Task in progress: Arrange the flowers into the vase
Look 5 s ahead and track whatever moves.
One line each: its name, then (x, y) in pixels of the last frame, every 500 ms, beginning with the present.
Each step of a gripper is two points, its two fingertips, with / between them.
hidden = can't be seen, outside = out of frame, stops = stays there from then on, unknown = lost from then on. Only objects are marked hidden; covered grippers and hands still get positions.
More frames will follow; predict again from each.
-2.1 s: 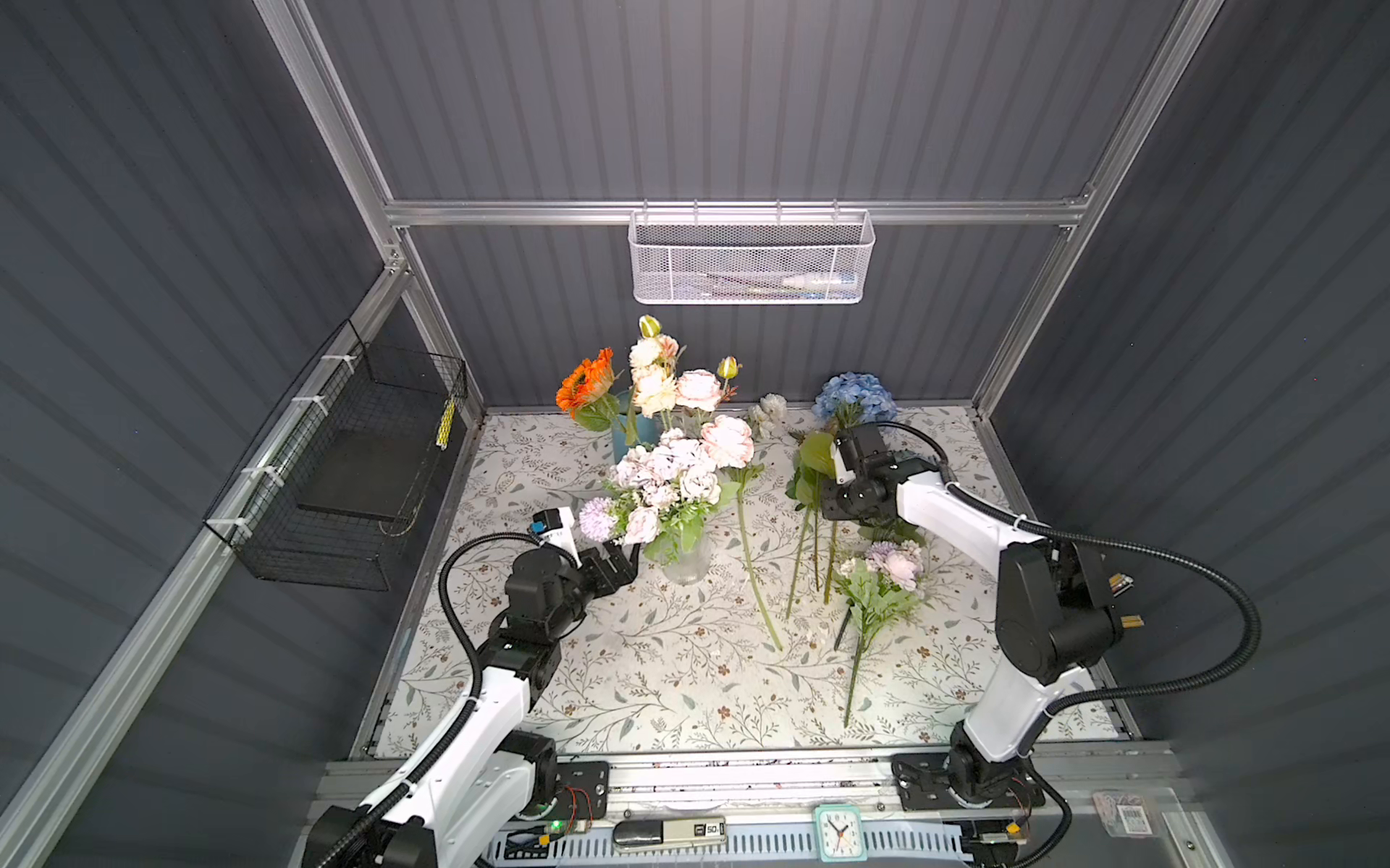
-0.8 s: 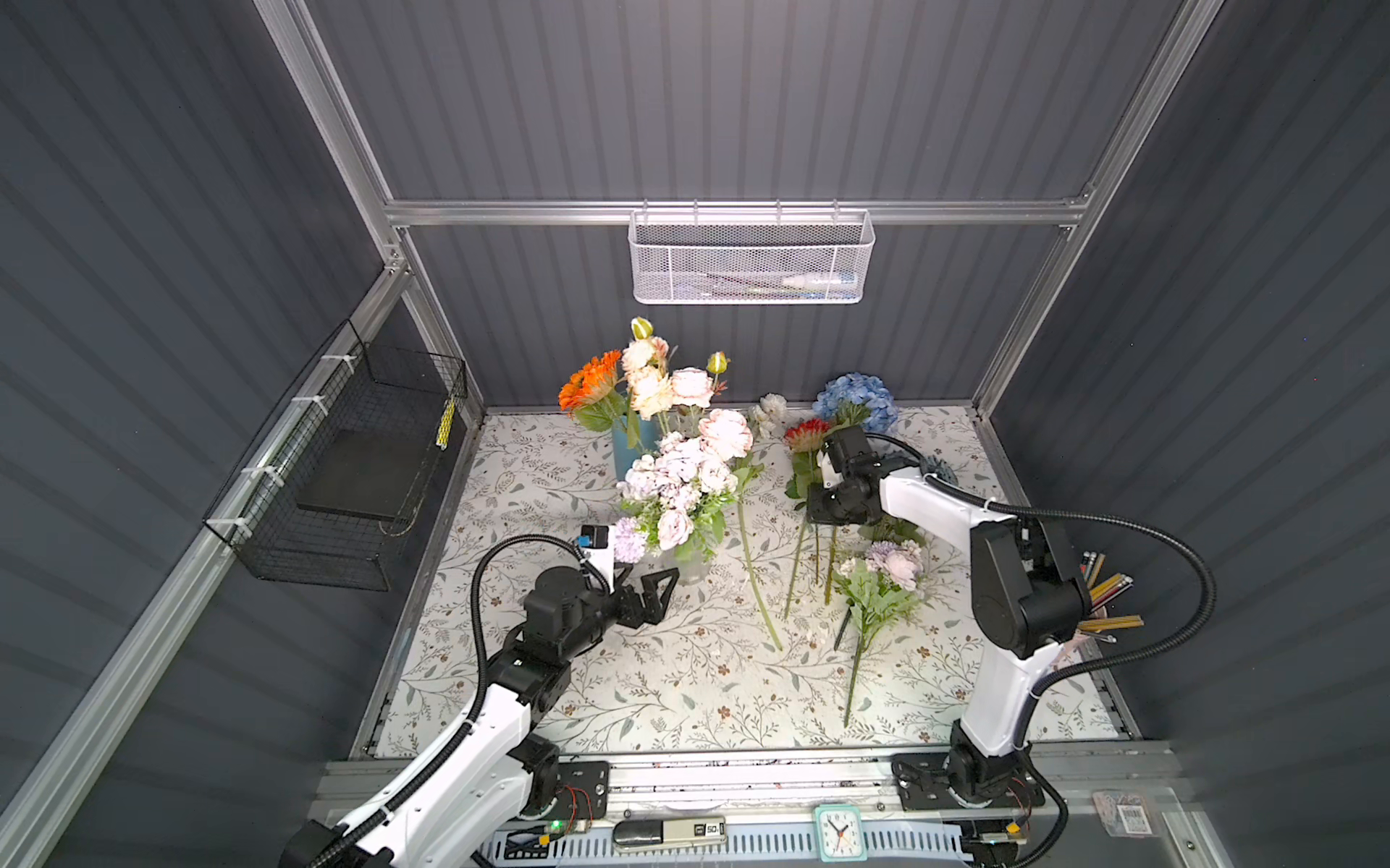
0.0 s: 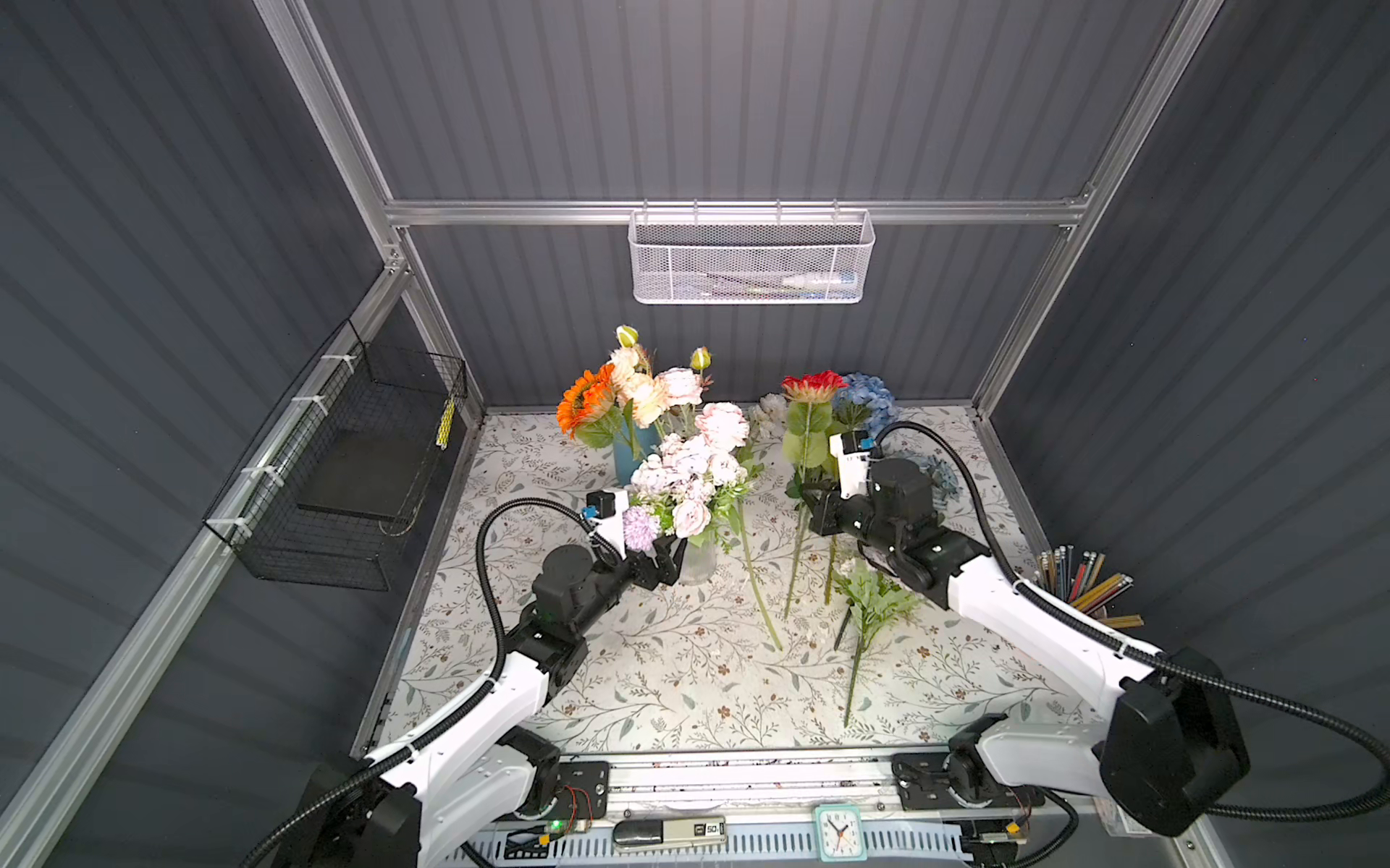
red flower stem: (810, 438) (806, 431) (823, 425) (803, 419) (769, 422) (746, 429) (762, 448) (779, 467) (752, 471) stops
robot's left gripper: (642, 514)/(688, 526) (630, 492)/(679, 501) (611, 481)/(664, 487) (589, 502)/(642, 498) (584, 508)/(636, 502) stops
robot's right gripper: (802, 488)/(803, 488) (778, 476)/(779, 476) (780, 463)/(781, 462) (753, 448)/(753, 448) (727, 454)/(728, 453) (714, 468)/(715, 468) (712, 488)/(715, 486) (728, 482)/(729, 481) (712, 493)/(713, 492) (703, 517)/(712, 505) (732, 507)/(744, 490)

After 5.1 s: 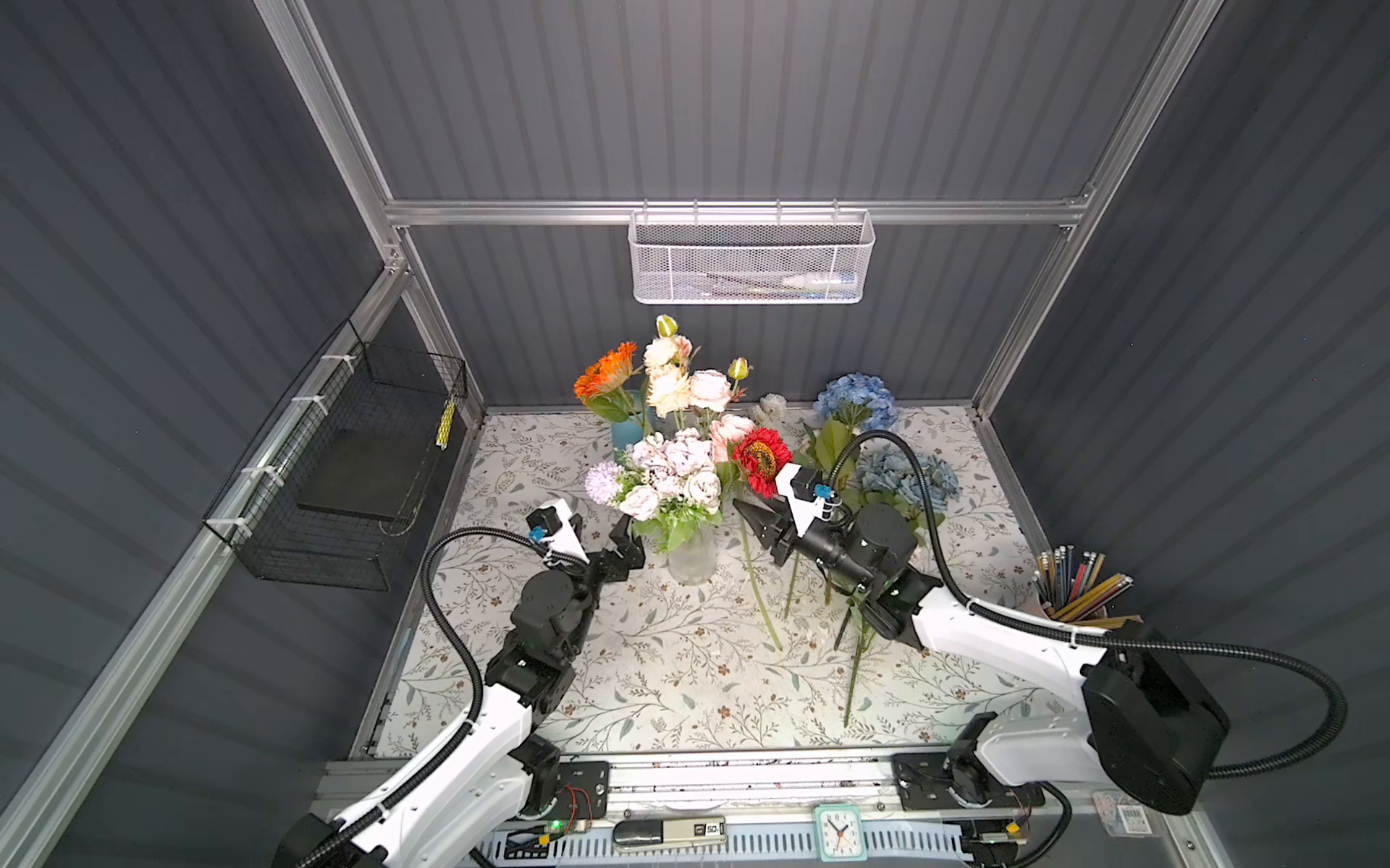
red flower stem: (756, 473) (747, 473) (738, 475) (728, 501) (729, 500) (723, 493) (717, 487) (705, 484) (686, 480) (655, 481) (602, 480)
clear glass vase: (691, 549) (691, 549) (691, 549) (693, 549) (692, 548) (686, 543) (680, 538) (671, 533) (656, 526) (630, 525) (582, 527)
robot's left gripper: (580, 516)/(633, 508) (575, 518)/(628, 510) (575, 520)/(628, 512) (575, 520)/(628, 512) (568, 534)/(621, 524) (558, 576)/(609, 558) (560, 577)/(611, 559) (564, 577)/(615, 560) (565, 576)/(615, 559) (547, 585)/(598, 567) (534, 602)/(588, 582)
robot's right gripper: (734, 501)/(747, 485) (727, 479)/(732, 473) (724, 479)/(724, 478) (710, 503)/(713, 500) (724, 526)/(744, 499) (704, 551)/(726, 520) (678, 521)/(705, 490) (663, 515)/(694, 485) (643, 512)/(674, 481) (615, 515)/(643, 483) (565, 515)/(591, 482)

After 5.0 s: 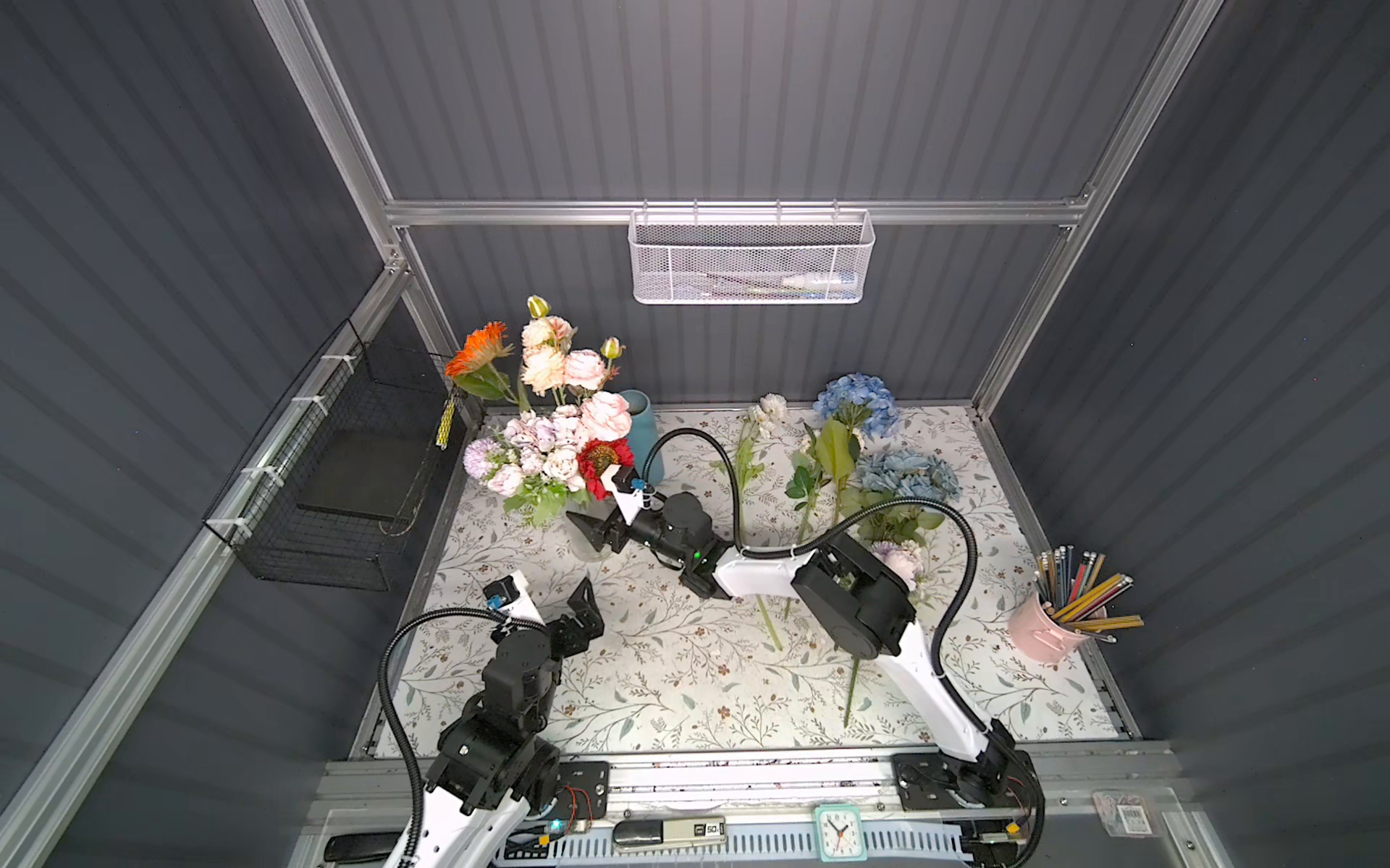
teal ceramic vase: (636, 443) (636, 443) (636, 443) (636, 443) (636, 443) (634, 441) (645, 451) (682, 489) (698, 544) (676, 576) (684, 578)
robot's left gripper: (534, 602)/(588, 582) (537, 604)/(592, 585) (587, 577)/(637, 566) (590, 559)/(639, 548) (575, 580)/(625, 566) (571, 589)/(621, 573) (566, 592)/(617, 575) (567, 590)/(619, 574) (565, 584)/(617, 568) (568, 584)/(619, 569) (579, 563)/(630, 552)
robot's right gripper: (565, 515)/(591, 482) (562, 531)/(588, 495) (649, 525)/(681, 490) (648, 448)/(683, 419) (619, 432)/(651, 405) (607, 422)/(634, 400) (627, 438)/(654, 413) (671, 485)/(699, 457) (670, 524)/(696, 486) (654, 572)/(677, 530) (663, 572)/(687, 531)

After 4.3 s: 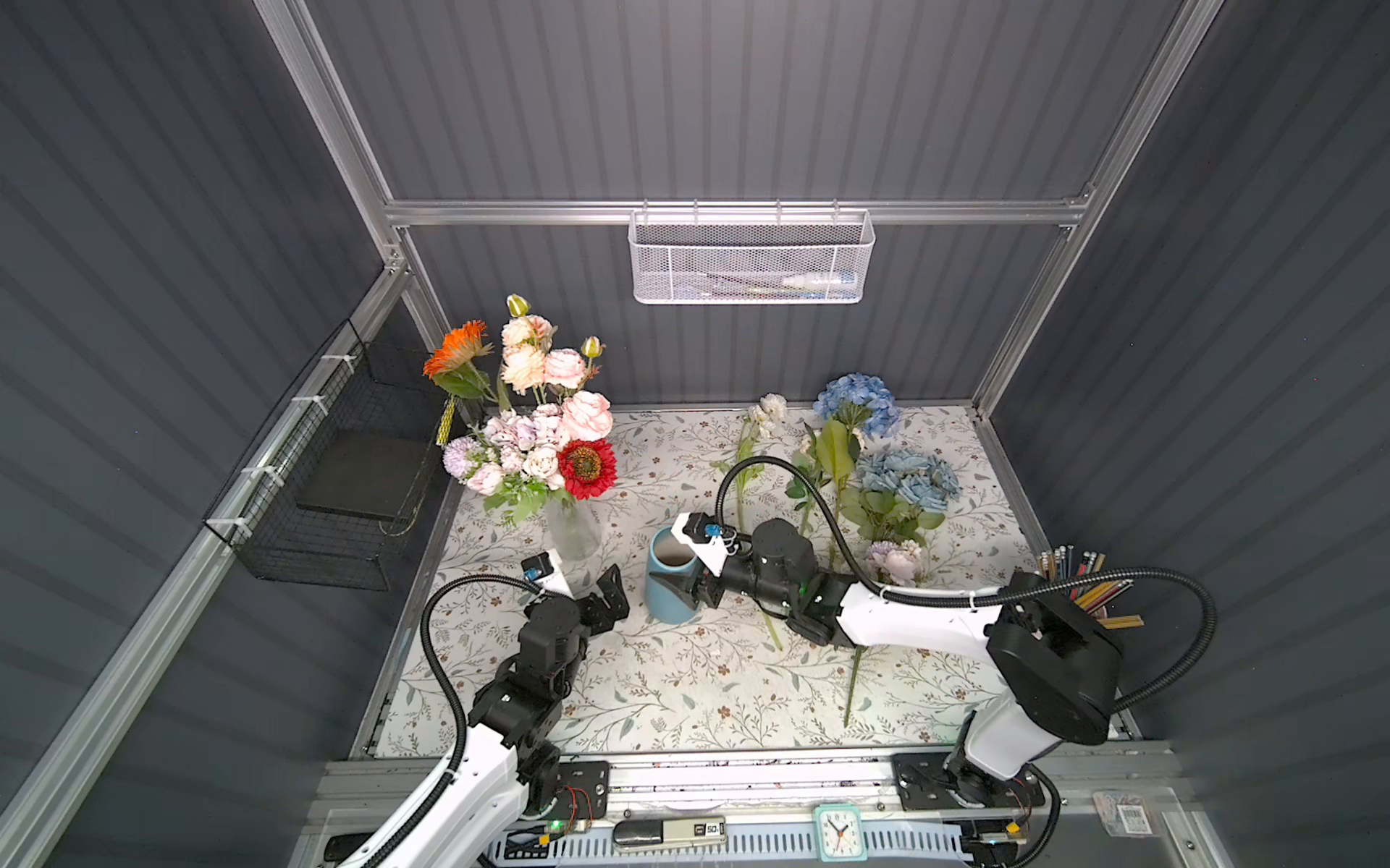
white poppy stem: (751, 495) (751, 495) (751, 495) (751, 495) (751, 495) (751, 495) (751, 495) (751, 495) (744, 493) (752, 496) (759, 441)
robot's left gripper: (565, 585)/(616, 568) (574, 580)/(625, 566) (586, 549)/(637, 541) (613, 543)/(661, 541) (616, 536)/(664, 536) (603, 527)/(655, 524) (605, 531)/(658, 529) (608, 531)/(659, 530) (610, 539)/(660, 535) stops
robot's right gripper: (652, 570)/(674, 527) (659, 572)/(683, 531) (669, 576)/(694, 535) (665, 570)/(693, 525) (708, 522)/(741, 482) (788, 473)/(827, 471) (773, 494)/(805, 498) (737, 516)/(752, 513) (740, 536)/(747, 534) (753, 538)/(754, 538) (755, 497)/(756, 497)

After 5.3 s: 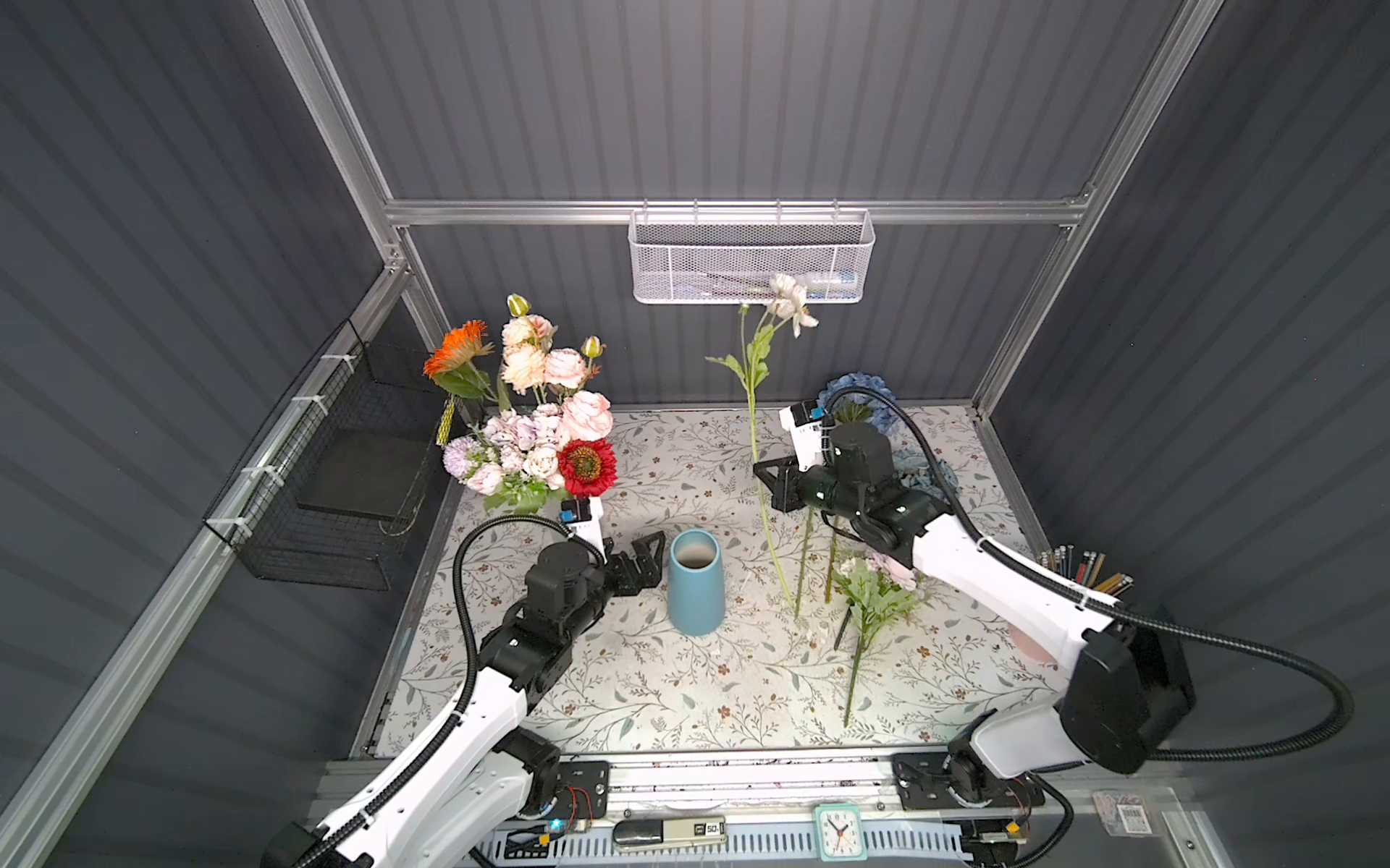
white poppy stem: (762, 406) (737, 277) (743, 246) (732, 301) (668, 377) (620, 424) (625, 416) (654, 407) stops
robot's left gripper: (614, 541)/(663, 536) (612, 536)/(661, 531) (603, 536)/(653, 530) (605, 536)/(656, 532) (617, 515)/(668, 525) (633, 501)/(683, 510) (633, 494)/(682, 504) (634, 505)/(682, 515) (630, 517)/(678, 527) stops
robot's right gripper: (755, 468)/(756, 468) (714, 437)/(716, 436) (692, 427)/(693, 425) (691, 461)/(691, 460) (666, 510)/(667, 509) (664, 530)/(691, 505) (725, 493)/(774, 465) (791, 493)/(835, 494) (793, 515)/(816, 518) (799, 533)/(813, 534) (808, 535)/(809, 535)

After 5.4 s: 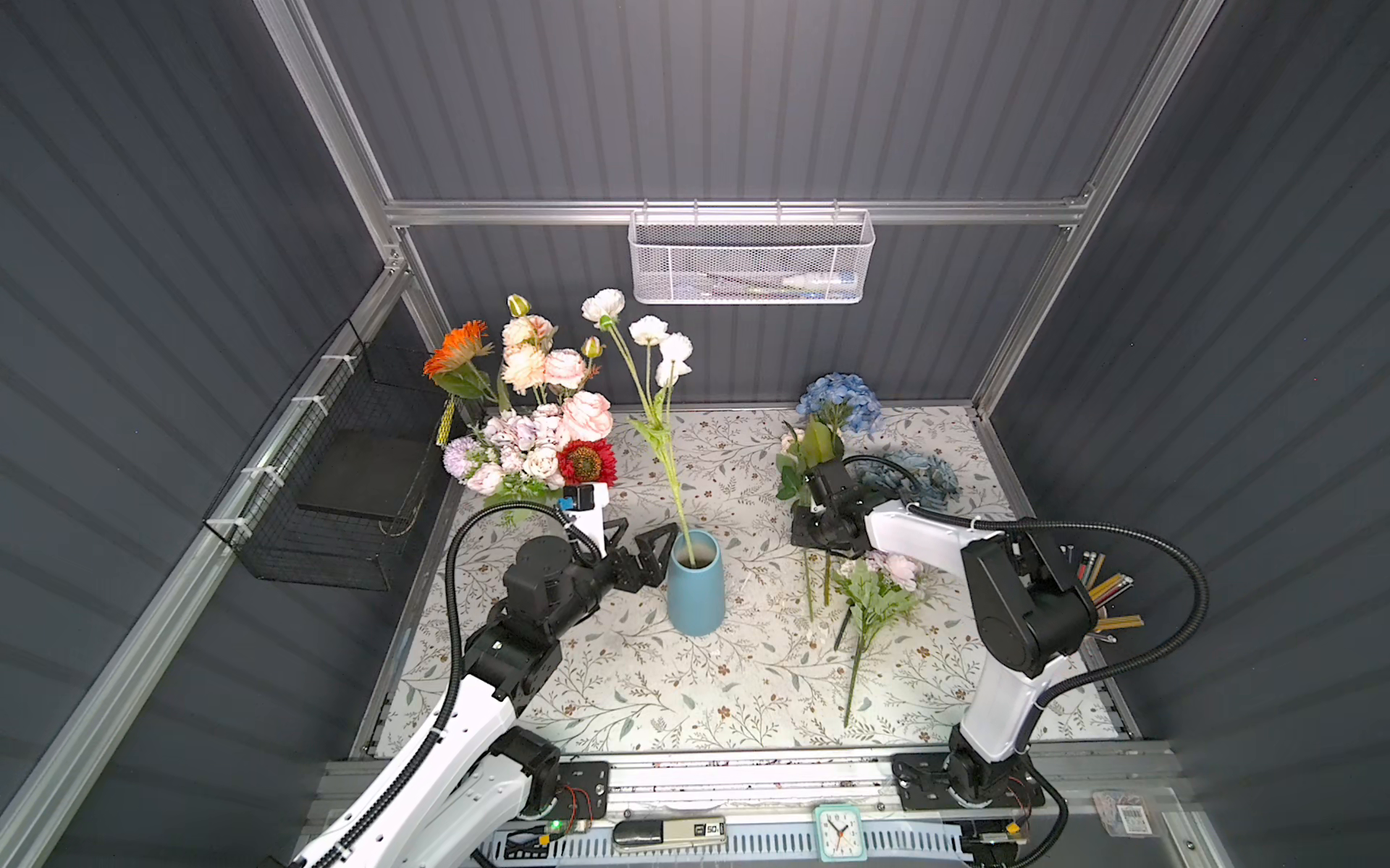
white poppy stem: (654, 406) (643, 410) (650, 407) (648, 408) (649, 408) (649, 408) (649, 408) (649, 408) (650, 407) (671, 402) (697, 397)
cream rose stem: (804, 490) (786, 462) (795, 417) (785, 381) (734, 349) (674, 338) (640, 372) (641, 411) (651, 430) (646, 456) (641, 475)
robot's left gripper: (629, 521)/(676, 528) (627, 522)/(674, 528) (627, 522)/(674, 528) (628, 522)/(675, 527) (616, 520)/(664, 520) (601, 525)/(651, 520) (599, 526)/(649, 523) (613, 524)/(661, 529) (643, 516)/(686, 525) stops
robot's right gripper: (802, 532)/(803, 533) (790, 513)/(791, 513) (793, 485)/(794, 485) (785, 484)/(785, 483) (758, 460)/(758, 459) (699, 464)/(700, 463) (665, 490)/(666, 489) (681, 528)/(682, 527) (688, 538)/(689, 537) (687, 548)/(694, 536) (707, 533)/(731, 504)

